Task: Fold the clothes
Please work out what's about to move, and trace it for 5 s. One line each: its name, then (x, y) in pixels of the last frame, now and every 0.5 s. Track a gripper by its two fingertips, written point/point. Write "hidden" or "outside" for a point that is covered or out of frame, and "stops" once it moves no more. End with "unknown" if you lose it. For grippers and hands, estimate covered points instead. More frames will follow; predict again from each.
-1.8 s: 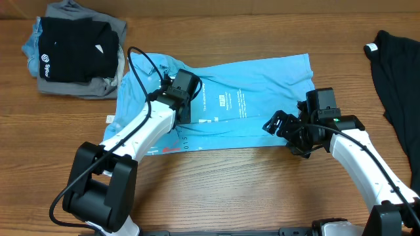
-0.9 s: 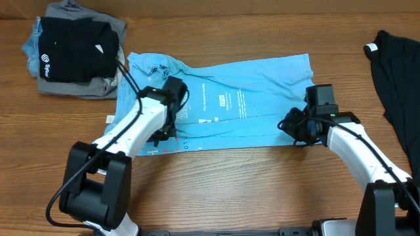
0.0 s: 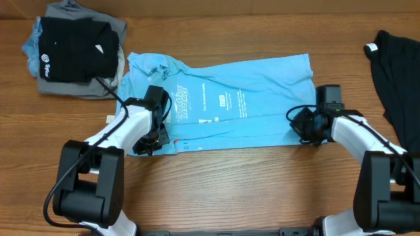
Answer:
robot's left gripper: (149, 149)/(151, 148) (139, 145)/(143, 144) (129, 165)/(132, 164) (122, 169)/(125, 168) (148, 156)/(175, 152) (156, 158)/(176, 156) (158, 157)/(164, 157) (169, 132)/(169, 132) (174, 106)/(174, 106) (152, 107)/(181, 103) (140, 129)/(168, 128)
robot's right gripper: (297, 130)/(297, 130) (314, 133)/(314, 133) (319, 148)/(319, 148) (331, 149)/(331, 150) (315, 130)/(330, 151) (314, 130)/(329, 151) (314, 130)/(329, 150) (314, 129)/(330, 150) (314, 130)/(329, 151) (312, 133)/(328, 153) (305, 130)/(324, 151)

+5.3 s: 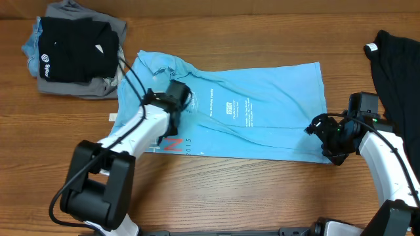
robot's left gripper: (139, 129)/(160, 126) (146, 119)/(146, 119) (126, 107)/(147, 104) (119, 118)/(151, 113) (136, 141)/(166, 134) stops
robot's right gripper: (305, 131)/(324, 152) (305, 131)/(324, 152) (305, 131)/(324, 152) (297, 132)/(316, 152) (301, 132)/(322, 155) (312, 132)/(331, 154) (311, 132)/(327, 151) (310, 135)/(322, 149) (312, 137)/(321, 148) (318, 141)/(324, 147) (323, 139)/(323, 140)

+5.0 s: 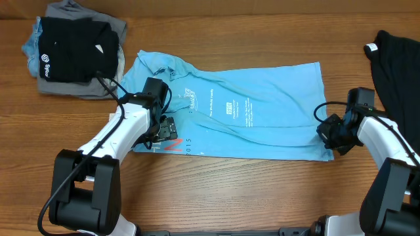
robot's left gripper: (137, 142)/(167, 135) (139, 134)/(169, 127) (142, 125)/(171, 117) (141, 123)/(168, 115) (141, 128)/(171, 119) stops
robot's right gripper: (323, 139)/(323, 140) (323, 124)/(323, 124) (323, 111)/(328, 119) (311, 104)/(327, 129) (258, 114)/(278, 133) (251, 120)/(267, 140) (249, 122)/(265, 140) (253, 125)/(262, 136) (254, 128)/(261, 136) (257, 127)/(257, 127) (250, 105)/(264, 121)

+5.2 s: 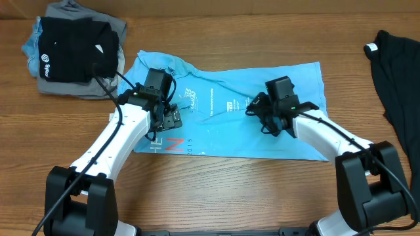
light blue printed T-shirt: (216, 112) (216, 112) (216, 112) (214, 113) (210, 123) (211, 124) (212, 125) (214, 125) (219, 128) (222, 130) (222, 130)
robot's left gripper: (140, 128)/(171, 120) (149, 133)/(166, 129) (152, 145)/(169, 141) (160, 149)/(166, 146) (153, 168)/(154, 168) (142, 167)/(160, 158) (131, 165)/(160, 151) (130, 165)/(158, 150) (130, 163)/(159, 148) (143, 152)/(170, 138) (158, 139)/(170, 132)
robot's right gripper: (253, 108)/(270, 123) (296, 123)/(304, 130) (304, 143)/(309, 148) (302, 154)/(302, 154) (307, 164)/(307, 164) (326, 161)/(326, 161) (310, 148)/(310, 148) (309, 163)/(309, 163) (328, 176)/(328, 176) (342, 162)/(342, 162) (324, 151)/(324, 151)

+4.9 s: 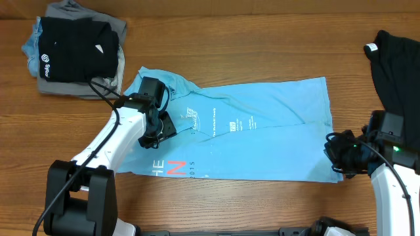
robot's left gripper: (156, 141)/(170, 134) (166, 137)/(166, 137) (164, 125)/(165, 124) (145, 112)/(160, 108) (158, 125)/(165, 123) (160, 138)/(167, 136) (158, 131)/(166, 129) (156, 127)/(164, 125) (153, 128)/(162, 126) (151, 128)/(161, 126) (151, 118)/(163, 115)
robot's right gripper: (325, 151)/(325, 151) (321, 150)/(321, 150) (321, 149)/(322, 150) (322, 148)/(323, 149) (322, 145)/(324, 147) (322, 145)/(324, 147) (324, 146)/(325, 148) (322, 150)/(323, 151) (300, 166)/(300, 166) (301, 167)/(301, 167) (310, 170)/(310, 170)

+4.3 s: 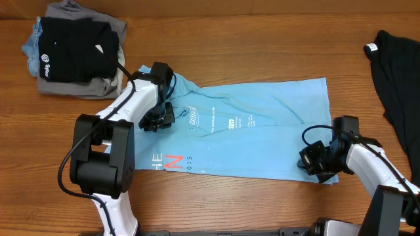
robot's left gripper: (153, 129)/(162, 127) (149, 125)/(161, 123) (150, 105)/(166, 102) (140, 84)/(162, 81) (168, 116)/(184, 114) (177, 115)/(192, 112) (177, 102)/(194, 98) (160, 89)/(183, 87) (159, 120)/(171, 119) (150, 121)/(154, 120) (141, 102)/(156, 96)
robot's right gripper: (300, 167)/(300, 167) (308, 169)/(308, 169) stops

